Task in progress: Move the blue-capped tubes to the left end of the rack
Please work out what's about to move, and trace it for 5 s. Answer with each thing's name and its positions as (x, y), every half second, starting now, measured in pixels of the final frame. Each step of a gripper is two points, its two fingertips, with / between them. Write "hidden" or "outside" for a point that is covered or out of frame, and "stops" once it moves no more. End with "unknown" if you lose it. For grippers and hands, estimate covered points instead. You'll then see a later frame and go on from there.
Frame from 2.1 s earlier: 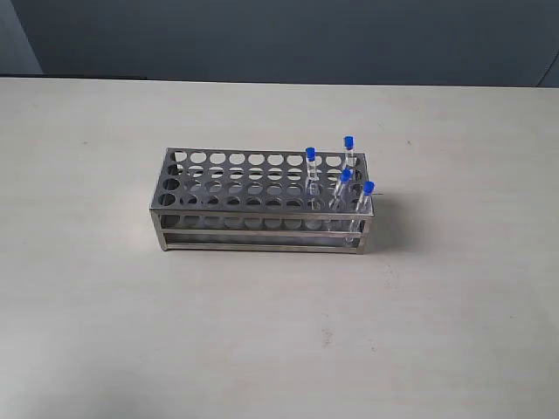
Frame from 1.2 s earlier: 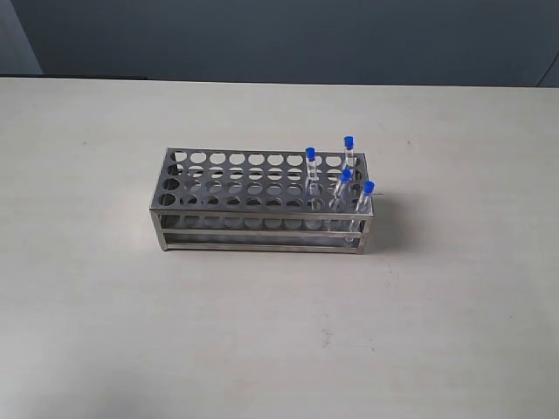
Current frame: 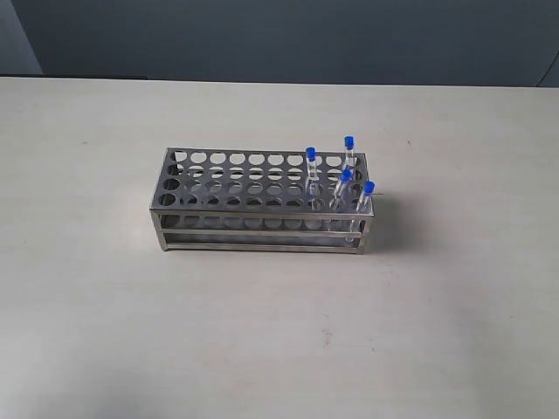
blue-capped clear tube: (359, 212) (359, 212) (359, 212) (359, 212) (359, 211) (361, 205) (369, 192) (343, 130) (250, 133) (196, 156) (181, 148)
robot's right gripper: outside (429, 148)/(429, 148) (361, 167)/(403, 147) (354, 182)/(394, 164) (357, 182)/(382, 170) (359, 179)/(369, 174) (372, 154)/(383, 149) (373, 100)/(384, 94) (200, 58)/(209, 49) (164, 78)/(172, 70) (157, 82)/(165, 74)

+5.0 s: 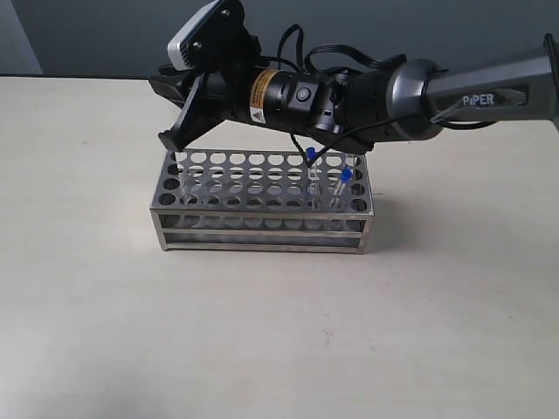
blue-capped clear tube: (181, 148) (181, 155) (180, 162) (180, 168) stops
robot's right gripper: (157, 82)/(165, 74) (167, 118)/(174, 110) (154, 135)/(161, 127) (152, 148)/(171, 127) (170, 75)/(201, 44) (292, 57)/(328, 28) (365, 110)/(404, 93) (369, 117)/(408, 102) (365, 139)/(403, 121) (362, 107)/(401, 85) (326, 112)/(359, 94)

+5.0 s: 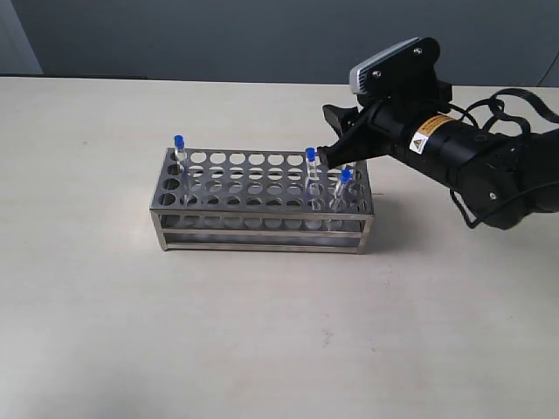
blue-capped clear tube: (348, 168) (348, 168) (350, 168) (352, 160) (361, 128) (319, 93) (224, 108) (172, 140) (168, 146) (169, 146) (175, 158)
robot's right gripper: (327, 112)/(360, 94) (324, 118)/(356, 102) (323, 140)/(354, 124) (337, 131)/(344, 127) (345, 85)/(353, 81) (306, 56)/(315, 51) (183, 66)/(191, 59) (137, 94)/(143, 87) (131, 105)/(137, 98) (136, 107)/(141, 101) (145, 110)/(151, 104)

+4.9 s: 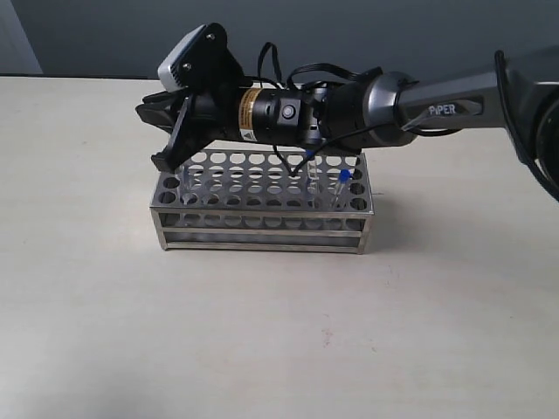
blue-capped clear tube: (175, 156) (177, 168) (179, 174) (181, 181) stops
blue-capped clear tube: (336, 201) (336, 201) (336, 201) (336, 201) (336, 201) (336, 201) (336, 201) (336, 199) (340, 186) (330, 134) (279, 92)
robot's right gripper: (145, 111)/(150, 104) (146, 126)/(152, 119) (140, 131)/(153, 115) (254, 143)/(269, 121) (318, 110)/(337, 98) (310, 153)/(339, 135) (317, 168)/(347, 150) (326, 164)/(334, 160) (332, 148)/(340, 144) (336, 92)/(345, 87) (223, 61)/(231, 53)

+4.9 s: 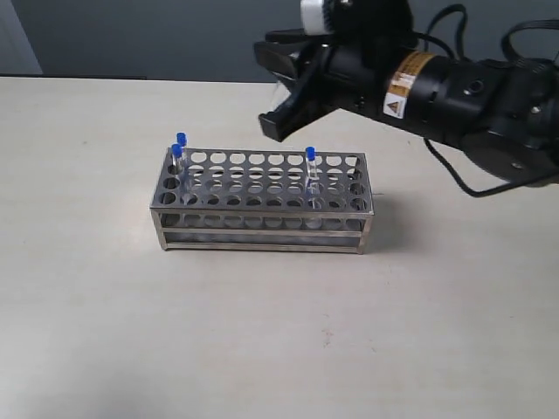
blue-capped clear tube: (279, 92) hidden (169, 168) (168, 165) (166, 161) (168, 167) (170, 173) (172, 178) (172, 184) (171, 190) (170, 193)
robot's right gripper: (253, 52)/(261, 44) (154, 114)/(161, 105) (143, 133)/(149, 125) (131, 123)/(136, 114) (133, 136)/(139, 127) (137, 141)/(142, 133) (140, 146)/(145, 138) (145, 148)/(150, 139) (136, 161)/(140, 152) (129, 168)/(134, 160) (128, 170)/(134, 160)

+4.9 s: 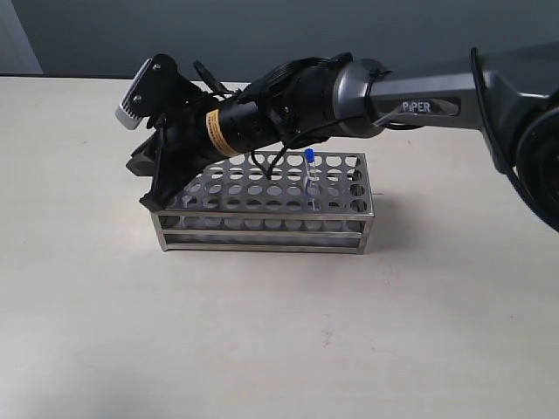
blue-capped clear tube: (313, 180) (313, 180) (313, 180) (313, 180) (313, 180) (313, 180) (308, 177) hidden hidden hidden (160, 168)
robot's right gripper: (129, 169)/(133, 161) (117, 173)/(132, 146) (157, 26)/outside (292, 121)/(313, 100) (291, 135)/(317, 112) (284, 145)/(318, 122) (292, 149)/(299, 145) (288, 123)/(295, 119) (222, 91)/(229, 85) (137, 107)/(145, 99) (121, 129)/(128, 121)

